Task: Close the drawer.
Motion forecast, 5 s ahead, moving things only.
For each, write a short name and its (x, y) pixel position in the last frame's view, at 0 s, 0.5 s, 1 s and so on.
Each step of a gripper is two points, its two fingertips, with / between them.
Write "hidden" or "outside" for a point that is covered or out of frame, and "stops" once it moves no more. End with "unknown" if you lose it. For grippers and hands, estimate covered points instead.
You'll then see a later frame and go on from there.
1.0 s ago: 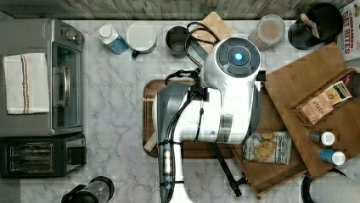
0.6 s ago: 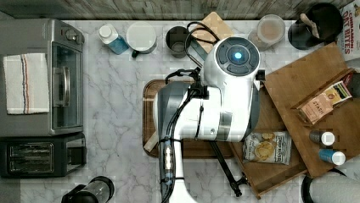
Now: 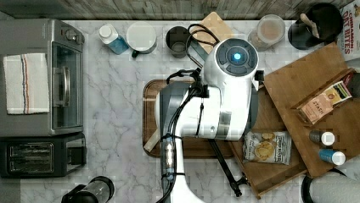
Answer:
gripper: (210, 94)/(206, 90) (198, 89)/(194, 86) (157, 119)/(153, 118) (146, 146)/(141, 147) (157, 141)/(152, 141) (159, 140)/(155, 140) stops

